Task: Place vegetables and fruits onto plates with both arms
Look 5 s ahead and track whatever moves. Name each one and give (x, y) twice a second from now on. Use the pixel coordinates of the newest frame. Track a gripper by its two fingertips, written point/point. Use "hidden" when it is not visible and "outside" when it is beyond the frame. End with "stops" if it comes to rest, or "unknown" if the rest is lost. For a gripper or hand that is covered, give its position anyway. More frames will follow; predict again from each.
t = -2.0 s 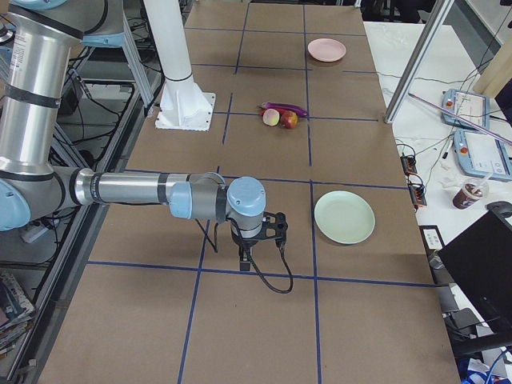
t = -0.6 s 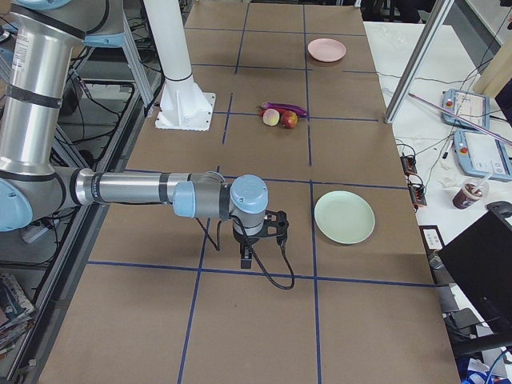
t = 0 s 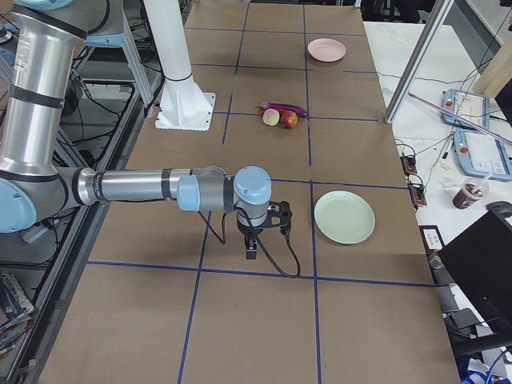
red-yellow pomegranate: (289, 119) (289, 119) (289, 119) (289, 119) (289, 119) (289, 119) (295, 119) (301, 120) (310, 126) (333, 160) (342, 188)
robot's left gripper: outside outside outside outside outside outside outside outside (283, 4)/(281, 7) (290, 32)/(286, 36) (286, 66)/(281, 73)
robot's right gripper: (250, 228)/(250, 255) (263, 188)/(265, 213) (284, 134)/(283, 154) (286, 109)/(284, 124) (291, 106)/(288, 122) (291, 107)/(288, 122) (292, 112)/(288, 126) (292, 112)/(288, 125) (312, 116)/(309, 130) (340, 148)/(339, 163) (346, 188)/(347, 204)

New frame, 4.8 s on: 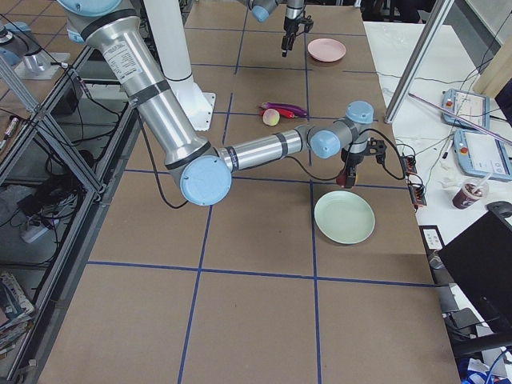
red-yellow pomegranate: (345, 178) (339, 197) (334, 217) (330, 225) (330, 224) (333, 227) (337, 229) (343, 231) stops
purple eggplant: (286, 109) (286, 109) (286, 109) (286, 109) (289, 105) (297, 94) (310, 76) (329, 46) (334, 39) (333, 41) (332, 43)
robot's left gripper: (289, 51)/(284, 57) (282, 78)/(276, 85) (276, 93)/(270, 99) (271, 101)/(266, 107) (268, 104)/(264, 110) (274, 102)/(273, 104) (296, 72)/(296, 75) (315, 47)/(316, 49) (315, 43)/(315, 46) (315, 38)/(316, 47) (315, 37)/(317, 46)
robot's right gripper: (348, 170)/(348, 186) (342, 203)/(343, 219) (340, 215)/(342, 234) (341, 215)/(343, 235) (342, 209)/(344, 229) (339, 177)/(337, 197) (306, 132)/(300, 149) (282, 111)/(275, 127) (273, 104)/(266, 119) stops

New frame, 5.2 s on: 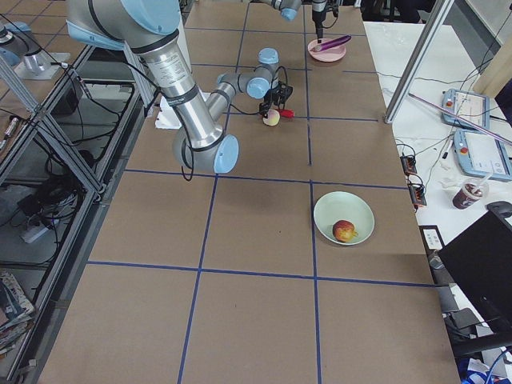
pale peach: (271, 117) (287, 126) (302, 136) (318, 146) (339, 183) (348, 203) (354, 217) stops
red chili pepper: (278, 113) hidden hidden hidden (278, 113) (278, 114) (280, 112) (298, 90) (315, 69) (323, 58) (324, 56)
robot's left gripper: (315, 36)/(317, 45) (311, 44)/(314, 50) (293, 75)/(294, 81) (287, 92)/(286, 99) (288, 103)/(286, 111) (287, 109)/(285, 118) (287, 113)/(286, 117) (307, 94)/(308, 97) (324, 60)/(325, 63) (330, 45)/(331, 48) (329, 41)/(332, 48)
robot's right gripper: (276, 106)/(266, 118) (277, 112)/(268, 122) (290, 116)/(282, 125) (320, 137)/(314, 147) (342, 177)/(339, 188) (349, 202)/(348, 214) (350, 194)/(349, 211) (344, 182)/(342, 200) (324, 160)/(322, 180) (305, 142)/(299, 160) (300, 138)/(294, 156)

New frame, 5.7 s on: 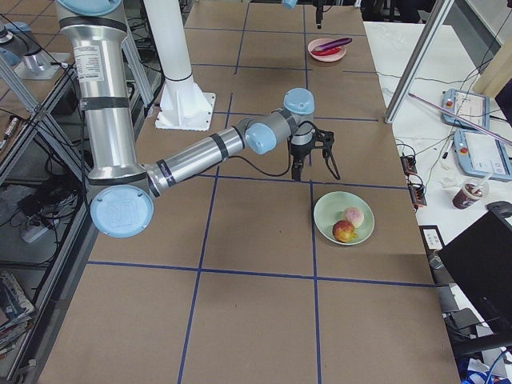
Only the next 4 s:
robot's left gripper: (319, 23)/(318, 31) (309, 14)/(307, 20) outside outside outside stops
robot's right gripper: (303, 158)/(298, 178) (288, 189)/(288, 212) (267, 212)/(266, 237) (257, 218)/(255, 244) (252, 222)/(252, 248) (250, 226)/(251, 253) stops

